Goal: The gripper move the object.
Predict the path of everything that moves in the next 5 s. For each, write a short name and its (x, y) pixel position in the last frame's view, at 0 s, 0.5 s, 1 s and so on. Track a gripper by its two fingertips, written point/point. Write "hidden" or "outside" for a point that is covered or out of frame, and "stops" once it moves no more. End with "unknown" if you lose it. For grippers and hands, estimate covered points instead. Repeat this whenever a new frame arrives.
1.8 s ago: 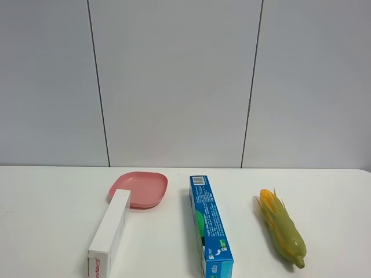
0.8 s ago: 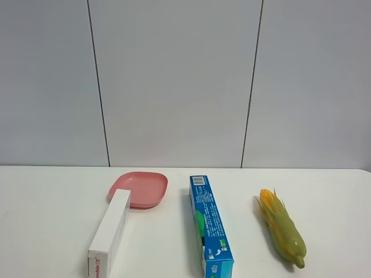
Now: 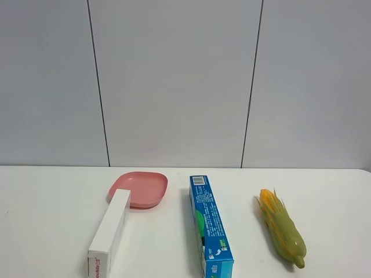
black robot gripper: outside outside outside (155, 146)/(219, 137) (167, 174)/(226, 167) (170, 187)/(228, 181) (172, 197)/(230, 192) (173, 207)/(231, 202) (168, 208)/(226, 208) (169, 209)/(227, 208) (173, 223)/(230, 219)

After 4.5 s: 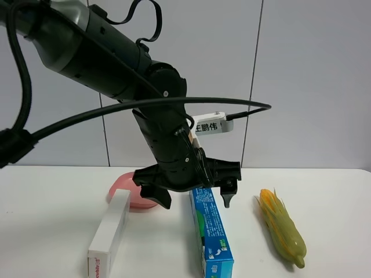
blue and green toothpaste box: (211, 227) (211, 227) (211, 227) (210, 227) (205, 226) (200, 226) (165, 196) (118, 154) (66, 146) (35, 158) (40, 196)
black robot gripper: (169, 209)/(227, 207) (173, 222)/(230, 219) (176, 233)/(232, 228) (178, 233)/(230, 229) (181, 228)/(222, 226) (185, 222)/(214, 224) (154, 187)/(181, 192) (111, 140)/(137, 148) (56, 133)/(83, 143) (23, 145)/(51, 155) (32, 181)/(59, 190)

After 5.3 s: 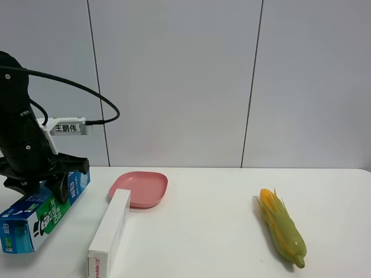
blue and green toothpaste box: (44, 212) (52, 215) (59, 218) (61, 223) (65, 224) stops
black robot gripper: (37, 196)/(63, 203) (45, 199)/(71, 205) (51, 203)/(77, 209) (52, 209)/(78, 214) (48, 217)/(90, 213) (40, 215)/(94, 210) (31, 168)/(86, 165) (12, 132)/(51, 129) outside outside outside

